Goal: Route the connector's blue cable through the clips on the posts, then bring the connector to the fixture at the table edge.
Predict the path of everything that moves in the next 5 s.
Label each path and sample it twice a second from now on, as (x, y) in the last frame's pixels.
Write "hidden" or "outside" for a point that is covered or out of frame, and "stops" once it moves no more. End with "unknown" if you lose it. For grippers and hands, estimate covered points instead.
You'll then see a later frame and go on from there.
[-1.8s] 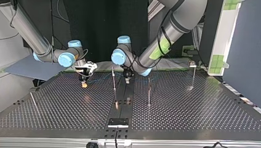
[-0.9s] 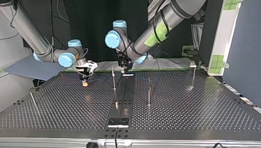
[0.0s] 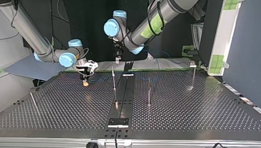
small dark connector: (87, 83) (87, 83) (88, 83) (88, 82) (87, 81) (84, 79) (82, 76) (80, 75) (64, 79) (43, 83) (38, 82)
thin blue cable: (141, 75) (141, 75) (141, 75) (140, 75) (139, 75) (138, 75) (137, 74) (136, 74) (131, 74) (125, 74) (124, 73)
robot's left gripper: (119, 61) (117, 63) (118, 63) (116, 59) (115, 57) (118, 53) (125, 46) (131, 39) (138, 31) (146, 24) (151, 19)
robot's right gripper: (87, 82) (88, 82) (88, 82) (88, 81) (87, 80) (83, 78) (82, 76) (81, 75) (65, 78) (44, 82) (36, 81)

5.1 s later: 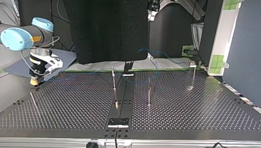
small dark connector: (37, 81) (36, 80) (34, 82) (31, 83) (30, 83) (34, 84) (33, 84) (31, 85) (33, 85) stops
robot's left gripper: (151, 19) (150, 22) (150, 23) (147, 26) stops
robot's right gripper: (38, 80) (37, 79) (31, 82) (33, 82) (30, 82) (34, 83) (35, 84) (31, 84) (33, 85) stops

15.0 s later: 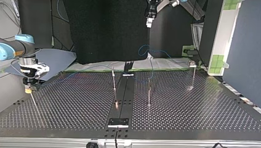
robot's left gripper: (149, 26) (149, 26) (149, 25) (148, 26) (148, 25) (149, 27) (149, 30) (150, 32) (150, 35) (155, 36) (155, 37)
robot's right gripper: (32, 89) (29, 88) (27, 84) (28, 82) (35, 77) (54, 66) (67, 64) (77, 62) (89, 55) (102, 49) (109, 46)

